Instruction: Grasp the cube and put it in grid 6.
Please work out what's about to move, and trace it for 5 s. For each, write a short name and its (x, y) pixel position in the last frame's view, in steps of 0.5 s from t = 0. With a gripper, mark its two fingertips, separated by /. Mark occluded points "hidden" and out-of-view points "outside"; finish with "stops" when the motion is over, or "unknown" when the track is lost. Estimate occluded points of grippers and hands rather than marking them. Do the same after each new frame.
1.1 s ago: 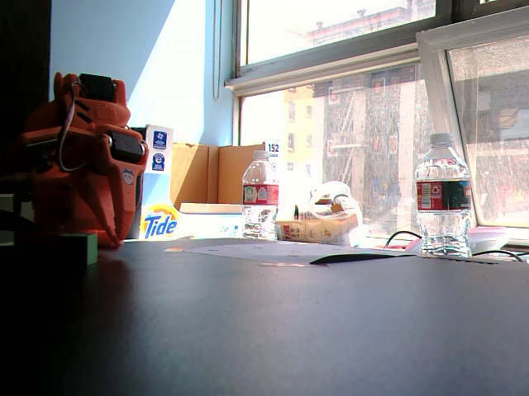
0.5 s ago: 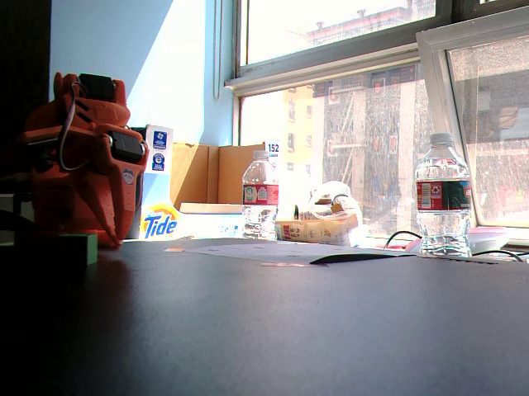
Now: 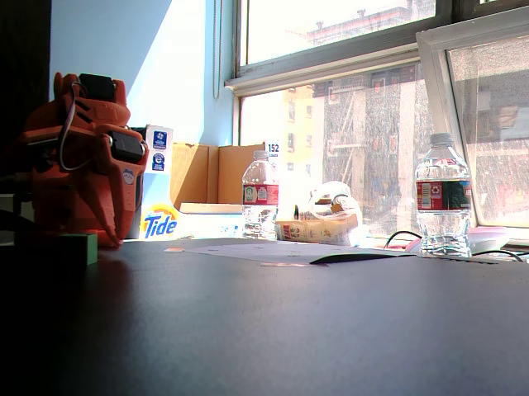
green cube: (79, 249) (79, 249) (79, 249) (79, 249) (79, 249) (79, 249) (79, 249) (93, 211) (144, 148) (215, 141) (257, 190)
orange robot gripper: (117, 245)/(121, 242) (115, 244)/(119, 240) (111, 223)/(118, 210) (98, 201)/(100, 180) (68, 218)/(50, 210) (78, 232)/(62, 229) (86, 244)/(74, 245) (96, 208)/(96, 212) (138, 145)/(153, 147) (204, 140)/(229, 142) (244, 190)/(271, 194)

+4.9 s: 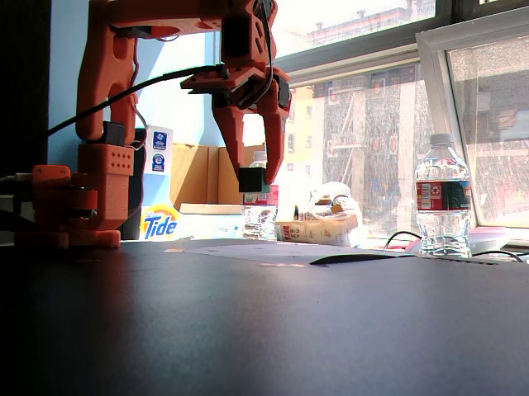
green cube: (255, 180) (268, 232) (268, 239) stops
orange robot gripper: (241, 179)/(269, 184) (255, 232)/(282, 236) (252, 187)/(268, 187) (222, 123)/(228, 118) (149, 139)/(153, 134) (122, 216)/(125, 215) (120, 249)/(124, 247) (125, 250)/(129, 247) (128, 246)/(132, 241) (129, 241)/(132, 237) (129, 237)/(132, 232)

